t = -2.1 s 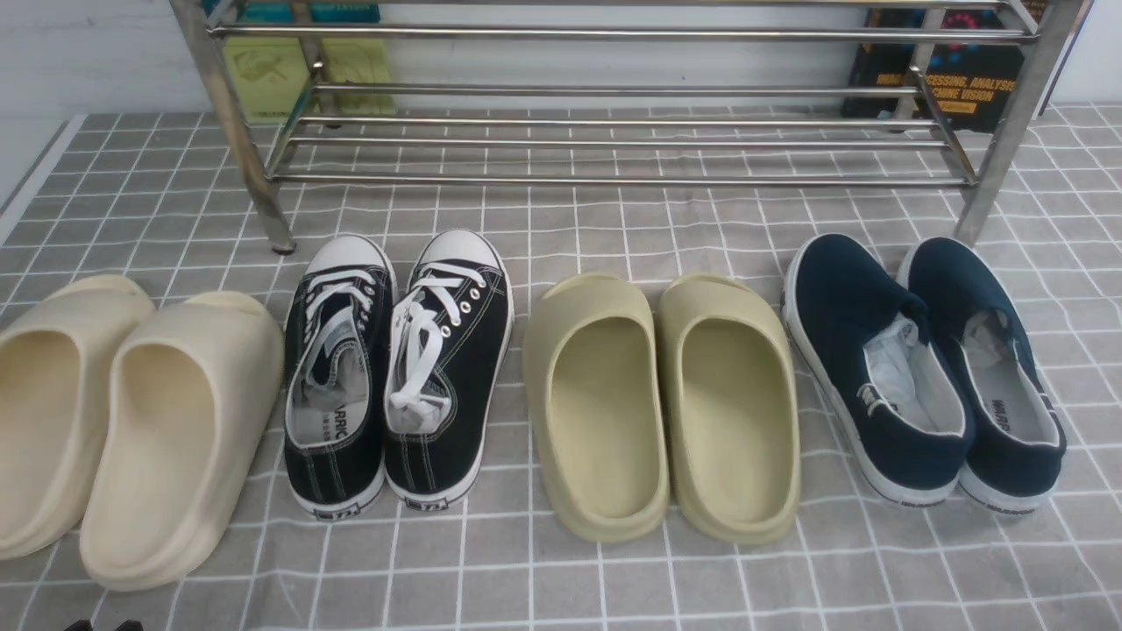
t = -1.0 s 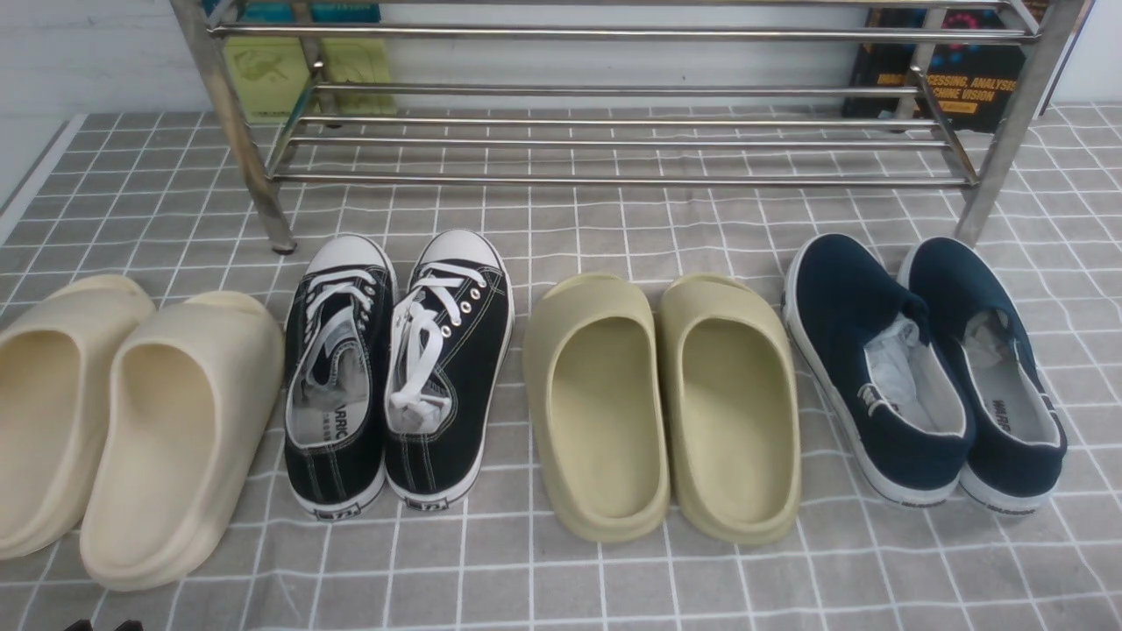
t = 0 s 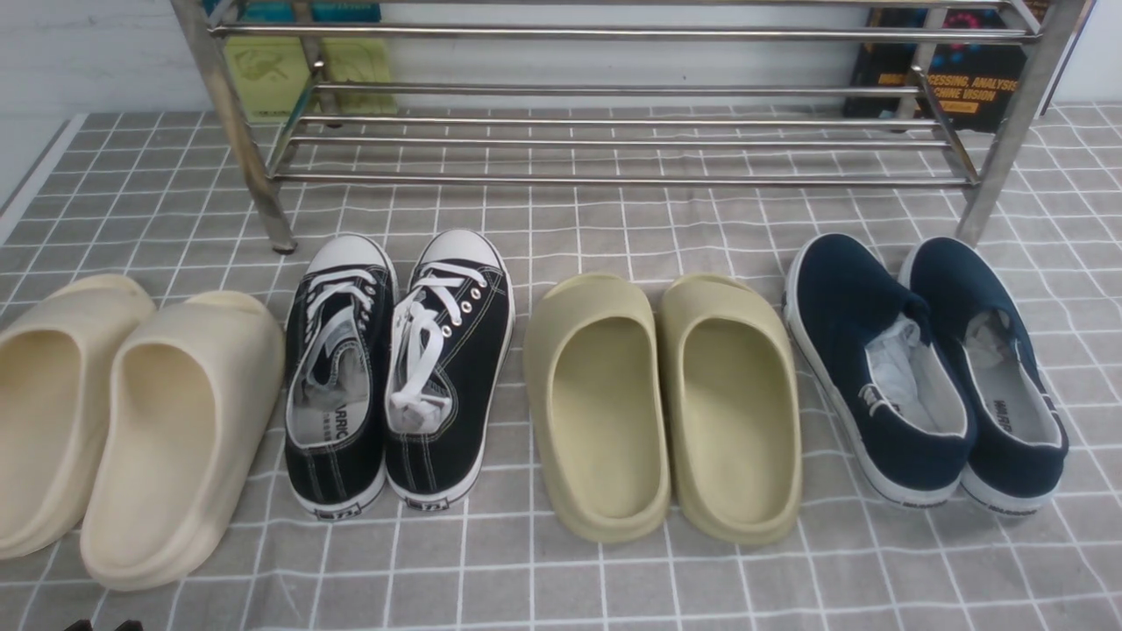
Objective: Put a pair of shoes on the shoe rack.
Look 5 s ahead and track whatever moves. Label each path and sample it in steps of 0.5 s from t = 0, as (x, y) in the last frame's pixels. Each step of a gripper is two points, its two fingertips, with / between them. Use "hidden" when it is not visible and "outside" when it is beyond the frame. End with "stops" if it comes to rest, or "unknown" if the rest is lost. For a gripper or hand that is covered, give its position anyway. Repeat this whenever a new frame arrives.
navy slip-on shoe: (878, 368) (878, 368) (878, 368) (878, 368) (886, 278) (823, 179) (793, 139) stops
navy slip-on shoe: (984, 373) (984, 373) (984, 373) (984, 373) (984, 373) (984, 373) (984, 373) (984, 373) (984, 373) (969, 324) (932, 202)
right gripper: outside outside (1048, 387)/(1080, 384) (857, 461)/(905, 431) (859, 358)/(883, 345) (790, 251)/(812, 237) (762, 193)/(798, 175) (829, 187)/(884, 169) (939, 293)/(985, 276) (943, 378)/(985, 358) (913, 251)/(940, 235)

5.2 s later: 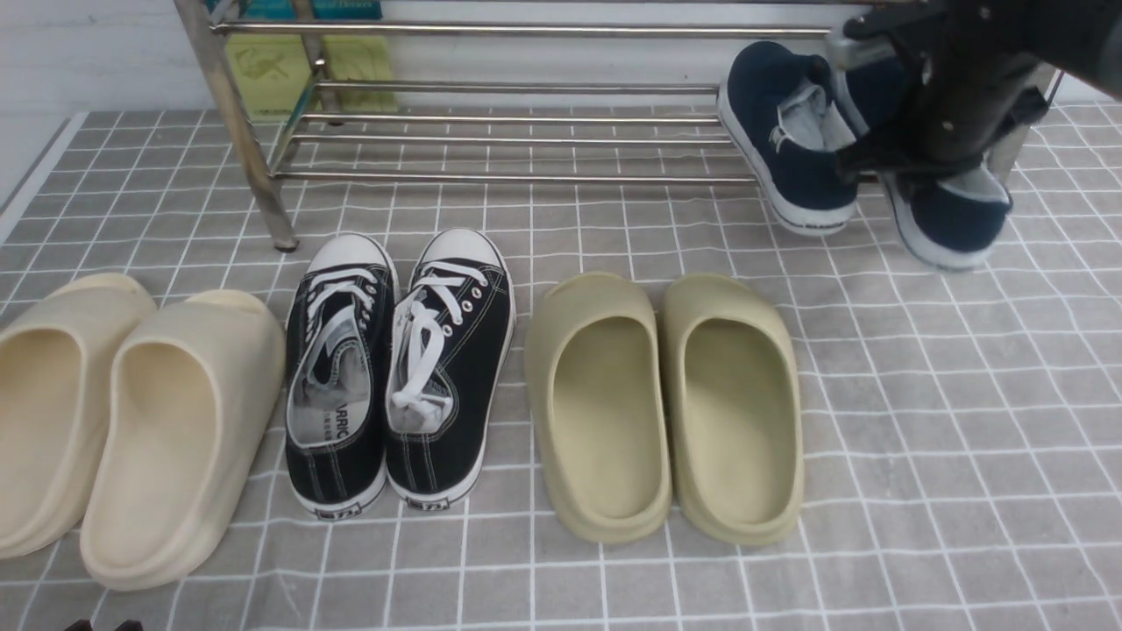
navy slip-on shoe: (917, 153) (908, 137) (899, 122) (898, 119) (892, 119) stops
right gripper: (901, 200)/(922, 186) (898, 148)/(924, 138) (895, 96)/(925, 90) (901, 191)/(927, 189) (822, 226)/(840, 221) (819, 210)/(840, 205) outside outside outside outside outside

